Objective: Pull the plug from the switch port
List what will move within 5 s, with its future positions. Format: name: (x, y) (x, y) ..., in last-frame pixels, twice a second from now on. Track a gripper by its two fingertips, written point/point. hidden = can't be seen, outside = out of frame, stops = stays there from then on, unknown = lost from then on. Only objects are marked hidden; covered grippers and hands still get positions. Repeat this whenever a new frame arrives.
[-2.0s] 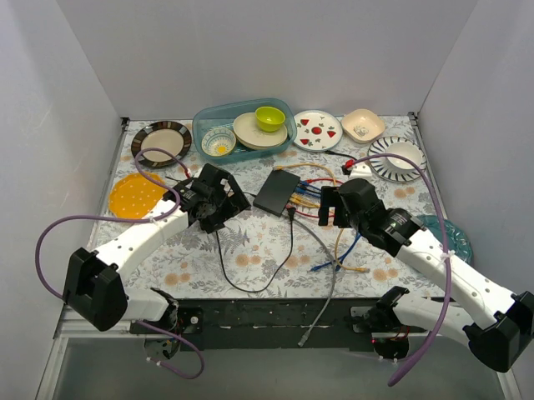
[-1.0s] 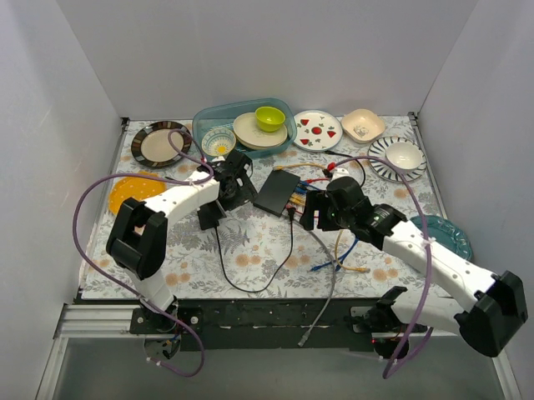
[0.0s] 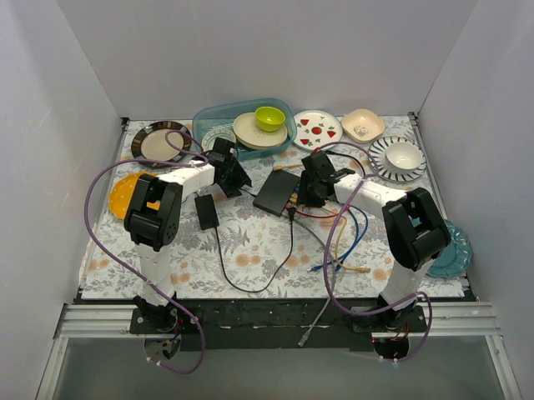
black network switch: (276, 193) (279, 205) (276, 218) stops
black power cord with plug: (257, 262) (260, 266) (260, 271) (260, 271) (260, 271) (260, 271) (260, 271) (245, 267) (208, 258) (191, 259) (190, 259)
bundle of colored ethernet cables: (327, 218) (334, 221) stops
robot's left gripper: (241, 194)/(251, 186) (262, 215)/(263, 214) (251, 229)/(253, 228) (252, 229)/(255, 227) (254, 203)/(268, 193) (290, 249)/(306, 247) (302, 250)/(305, 250) (284, 230)/(286, 230) (180, 222)/(181, 219) (165, 215)/(172, 198) (236, 182)/(245, 173)
robot's right gripper: (297, 202)/(305, 204) (302, 199)/(311, 201) (302, 214)/(315, 216) (292, 242)/(307, 242) (301, 230)/(323, 232) (321, 214)/(344, 220) (328, 223)/(351, 229) (326, 225)/(349, 230) (319, 226)/(341, 229) (317, 228)/(340, 230) (313, 231)/(318, 232)

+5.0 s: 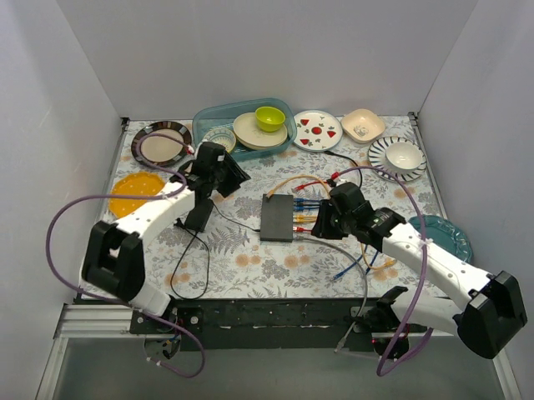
black network switch: (276, 218) (276, 218) (276, 217) (280, 221) (279, 210) (279, 210) (275, 213) (257, 230) (252, 242) stops
bundle of colored ethernet cables: (338, 223) (338, 223) (338, 223) (335, 205) (335, 207) (335, 207) (333, 208) (320, 216) (314, 218) stops
robot's left gripper: (238, 185)/(248, 176) (260, 184)/(269, 177) (267, 191)/(269, 190) (263, 201)/(264, 200) (262, 223)/(263, 222) (250, 187)/(252, 186) (241, 212)/(243, 211) (232, 228)/(234, 226) (219, 208)/(224, 204) (231, 213)/(236, 210) (237, 209)/(241, 206)
robot's right gripper: (312, 232)/(316, 232) (299, 246)/(299, 246) (285, 245)/(285, 245) (295, 244)/(295, 244) (303, 229)/(303, 229) (298, 196)/(299, 196) (292, 189)/(293, 189) (265, 211)/(266, 211) (274, 198)/(276, 198) (300, 266)/(300, 266) (273, 271)/(273, 271)

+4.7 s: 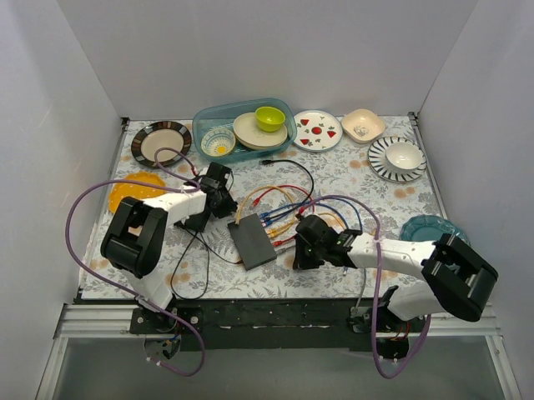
black network switch: (252, 242) (252, 242) (251, 239) (257, 235) (264, 232) stops
bundle of colored ethernet cables: (314, 218) (311, 214) (307, 208) (301, 196) (294, 183) stops
robot's left gripper: (229, 213)/(234, 210) (247, 215)/(250, 213) (245, 215)/(248, 213) (244, 203)/(247, 200) (236, 200)/(244, 194) (237, 212)/(245, 208) (252, 244)/(263, 244) (257, 248)/(268, 250) (259, 249)/(267, 252) (269, 246)/(277, 249) (269, 248)/(276, 251)
robot's right gripper: (293, 267)/(293, 267) (271, 265)/(271, 265) (281, 248)/(281, 249) (290, 224)/(291, 224) (292, 190)/(293, 190) (268, 228)/(268, 228) (264, 231)/(264, 231) (266, 230)/(266, 230) stops

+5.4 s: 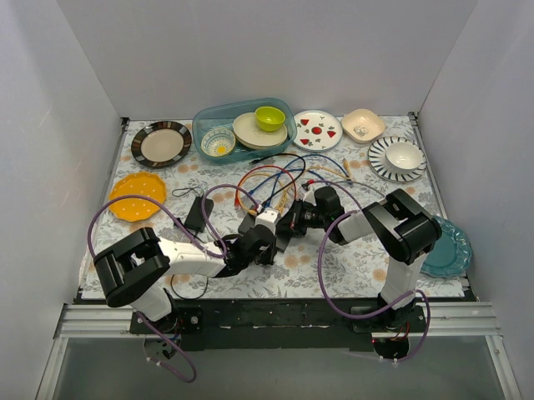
black network switch: (266, 229) (265, 229) (262, 228) (257, 228) (256, 221) (256, 218) (256, 218) (256, 218) (256, 218) (255, 220) (256, 224)
bundle of colored ethernet cables: (293, 179) (293, 179) (291, 179) (289, 179) (288, 176) (289, 175) (289, 175) (289, 175) (289, 175) (290, 177) (305, 200)
robot's left gripper: (273, 248)/(276, 249) (271, 249)/(274, 250) (271, 249)/(274, 250) (262, 249)/(265, 250) (260, 263)/(264, 264) (248, 240)/(251, 240) (186, 220)/(189, 218) (176, 200)/(198, 179) (241, 213)/(243, 212) (231, 231)/(233, 230) (234, 228)/(238, 226)
robot's right gripper: (271, 229)/(271, 229) (287, 236)/(287, 236) (280, 256)/(280, 256) (269, 255)/(269, 255) (266, 247)/(266, 247) (274, 239)/(274, 239) (279, 242)/(284, 241) (289, 243)/(294, 242) (288, 202)/(288, 202) (282, 208)/(282, 208) (277, 236)/(277, 236)

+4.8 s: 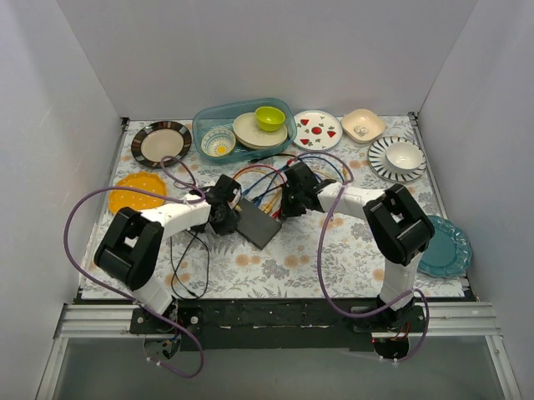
black network switch: (253, 223) (260, 227) (260, 227) (260, 227) (262, 225) (261, 217) (259, 203) (260, 196) (261, 196) (271, 197) (280, 198)
bundle of colored ethernet cables: (291, 179) (325, 230) (325, 233) (325, 233) (326, 237) (323, 245) (304, 256) (280, 261) (275, 260) (282, 261) (288, 262)
robot's left gripper: (230, 232)/(233, 230) (242, 214)/(246, 212) (232, 202)/(237, 199) (248, 256)/(250, 256) (263, 259)/(265, 258) (254, 247)/(257, 245) (234, 221)/(237, 219) (230, 191)/(235, 186) (225, 201)/(232, 195) (239, 204)/(246, 199) (245, 212)/(252, 206)
robot's right gripper: (279, 216)/(279, 216) (278, 246)/(278, 246) (284, 179)/(284, 179) (275, 183)/(275, 183) (281, 201)/(281, 201) (284, 199)/(284, 199) (284, 207)/(284, 207) (288, 199)/(291, 199) (305, 219)/(305, 219) (278, 219)/(278, 219) (301, 217)/(301, 217)

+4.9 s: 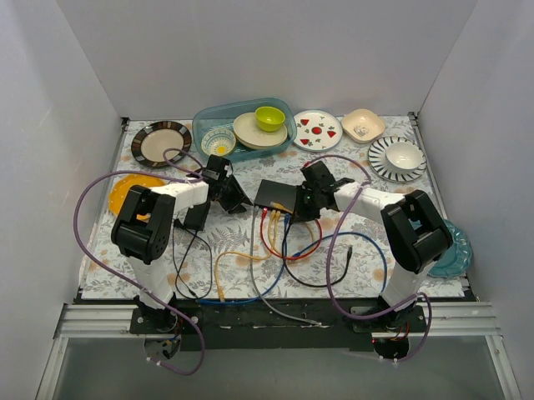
robot's left gripper: (245, 210)/(251, 205) (243, 213)/(250, 207) (241, 195)/(253, 188) (238, 210)/(250, 203) (228, 222)/(240, 213) (226, 225)/(237, 216) (228, 227)/(239, 217) (225, 225)/(236, 215) (233, 217)/(248, 199) (239, 214)/(253, 195) (249, 213)/(255, 205)
robot's right gripper: (292, 220)/(292, 220) (314, 221)/(318, 222) (320, 215)/(332, 217) (312, 214)/(323, 216) (271, 203)/(289, 196) (285, 202)/(289, 200) (314, 224)/(315, 224) (301, 204)/(321, 200) (276, 188)/(276, 188) (262, 191)/(262, 191) (265, 197)/(265, 197)

